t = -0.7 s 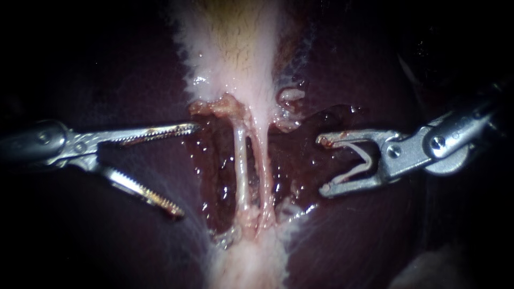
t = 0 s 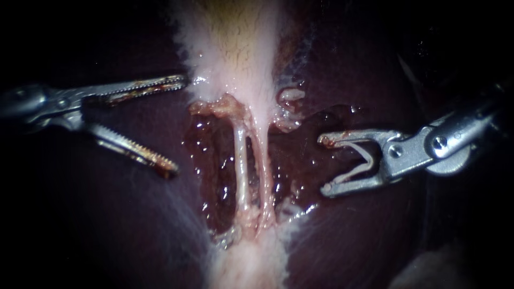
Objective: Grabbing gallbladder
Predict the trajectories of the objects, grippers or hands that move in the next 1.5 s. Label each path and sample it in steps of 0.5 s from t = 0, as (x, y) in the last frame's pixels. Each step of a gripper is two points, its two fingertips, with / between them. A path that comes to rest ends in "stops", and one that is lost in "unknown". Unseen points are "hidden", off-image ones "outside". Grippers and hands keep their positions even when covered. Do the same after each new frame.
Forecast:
left gripper: (186, 80)/(175, 173) (216, 86)/(202, 163) (221, 99)/(214, 142) (221, 108)/(218, 120)

